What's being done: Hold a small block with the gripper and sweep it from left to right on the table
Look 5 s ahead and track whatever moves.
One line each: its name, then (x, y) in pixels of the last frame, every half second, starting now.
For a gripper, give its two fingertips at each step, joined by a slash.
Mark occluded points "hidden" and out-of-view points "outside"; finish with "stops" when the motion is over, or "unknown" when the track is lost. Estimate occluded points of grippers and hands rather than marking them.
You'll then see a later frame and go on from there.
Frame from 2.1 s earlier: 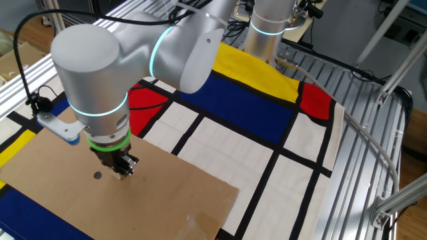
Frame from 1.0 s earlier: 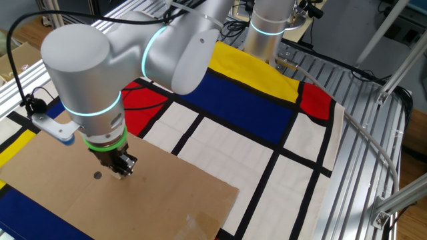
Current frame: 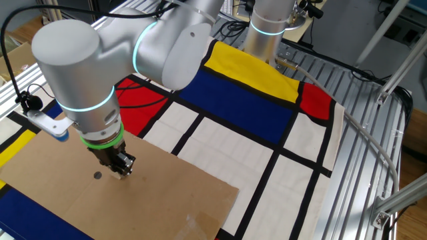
small wooden block: (119, 173) (120, 174) (124, 176) (129, 179) (135, 181) (137, 181) (145, 184) (157, 187) (164, 189) (170, 190) (173, 191)
gripper: (123, 174)/(116, 170) (124, 176)/(117, 171) (128, 178)/(120, 173) (134, 181)/(126, 176) (141, 184)/(133, 178) (147, 186)/(140, 181) (155, 188)/(148, 182) (163, 190)/(156, 185) (168, 193)/(161, 187) (174, 193)/(167, 187) (178, 194)/(171, 188)

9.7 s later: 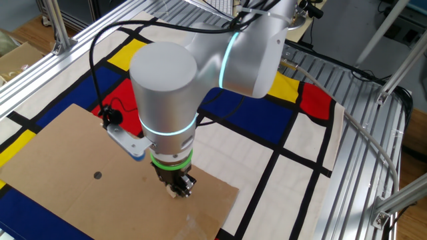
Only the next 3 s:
gripper: (179, 194)/(171, 187) (185, 197)/(165, 181) (185, 195)/(163, 177) (184, 185)/(161, 168) (180, 180)/(161, 165) (172, 175)/(158, 166) (148, 167)/(147, 167)

